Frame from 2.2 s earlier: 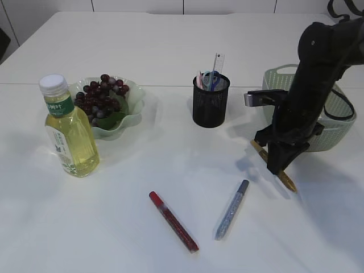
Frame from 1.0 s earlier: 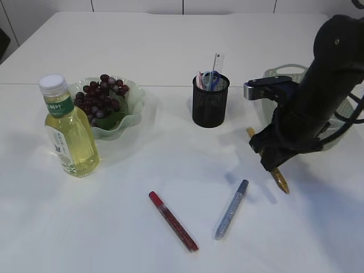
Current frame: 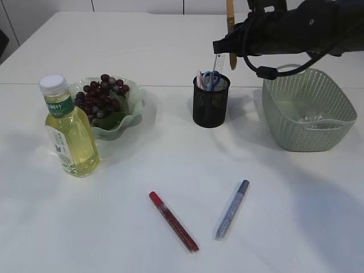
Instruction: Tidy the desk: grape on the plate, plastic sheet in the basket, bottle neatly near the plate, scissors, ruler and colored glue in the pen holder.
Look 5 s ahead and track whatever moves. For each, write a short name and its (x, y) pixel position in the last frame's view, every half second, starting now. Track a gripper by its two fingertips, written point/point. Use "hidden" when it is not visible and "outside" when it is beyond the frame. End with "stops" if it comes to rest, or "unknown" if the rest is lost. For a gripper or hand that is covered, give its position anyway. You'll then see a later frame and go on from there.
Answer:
gold glitter glue pen: (231, 33) hidden hidden hidden hidden (218, 96) stops
robot's right gripper: (228, 42)/(233, 41) (216, 55)/(221, 54) (212, 62)/(219, 60) (197, 75)/(212, 70) (193, 58)/(209, 53) (218, 81)/(236, 77) (250, 139)/(274, 140) (256, 161)/(282, 164) (233, 178)/(257, 185) (223, 202)/(245, 210) (223, 200)/(245, 208)

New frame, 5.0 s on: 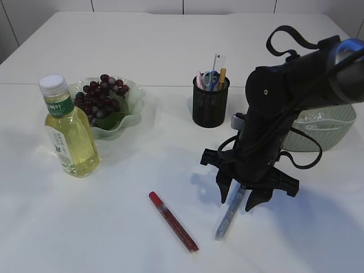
silver glitter glue pen: (232, 210) (232, 210) (232, 210) (232, 210) (232, 210) (231, 211) (232, 211) (235, 210) (231, 150) (227, 90) (229, 48)
robot's right gripper: (223, 200)/(245, 209) (223, 208)/(244, 216) (221, 207)/(242, 215) (223, 210)/(243, 218) (223, 209)/(240, 215) (222, 211)/(239, 217) (227, 213)/(234, 216) (230, 215)/(237, 214) (230, 185)/(235, 183) (226, 107)/(232, 104) (227, 45)/(233, 43)

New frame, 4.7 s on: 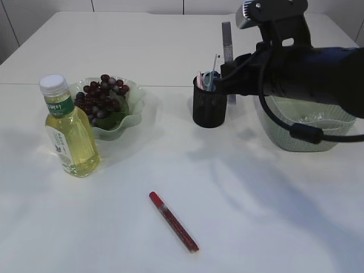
silver glitter glue pen: (229, 63) (228, 36) (216, 49) (216, 54) (215, 93) hidden hidden (214, 97) hidden hidden hidden
robot's right gripper: (224, 74)/(230, 72) (223, 44)/(228, 42) (212, 56)/(217, 54) (211, 62)/(219, 60) (205, 73)/(220, 69) (205, 90)/(224, 88) (190, 103)/(210, 103) (161, 183)/(182, 170) (164, 220)/(183, 206) (151, 216)/(169, 203) (158, 224)/(175, 211)

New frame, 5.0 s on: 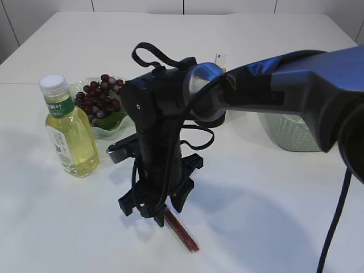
red glitter glue pen: (173, 222) (173, 222) (173, 222) (173, 222) (173, 222) (173, 222) (173, 222) (173, 222) (172, 221) (170, 220) (168, 210)
robot's right gripper: (158, 224)/(175, 211) (162, 222)/(178, 208) (158, 225)/(175, 212) (159, 228)/(176, 215) (159, 227)/(175, 214) (159, 227)/(176, 214) (160, 227)/(176, 213) (160, 227)/(176, 214) (158, 227)/(175, 214) (162, 222)/(169, 216) (160, 219)/(167, 213)

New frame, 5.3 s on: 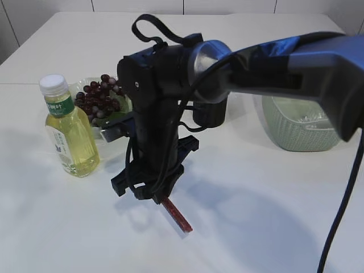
red glitter glue pen: (166, 202) (202, 206) (200, 133) (206, 54) (209, 37) (209, 50) (211, 62) (212, 97) stops
robot's left gripper: outside outside outside outside outside outside outside outside outside/(2, 39) outside/(4, 35) outside/(13, 42)
robot's right gripper: (155, 202)/(163, 196) (187, 207)/(195, 200) (187, 143)/(195, 138) (207, 42)/(215, 39) (201, 28)/(208, 26) (202, 45)/(209, 42) (206, 52)/(213, 50) (205, 59)/(220, 54) (231, 34)/(252, 33) (283, 50)/(309, 46) outside

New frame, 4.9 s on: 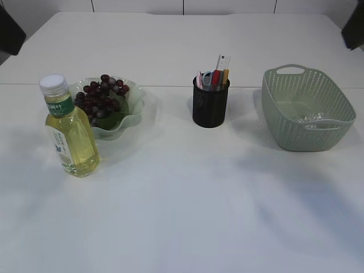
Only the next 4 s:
robot's left gripper: outside/(15, 44) outside outside stops
robot's right gripper: (349, 39)/outside outside stops

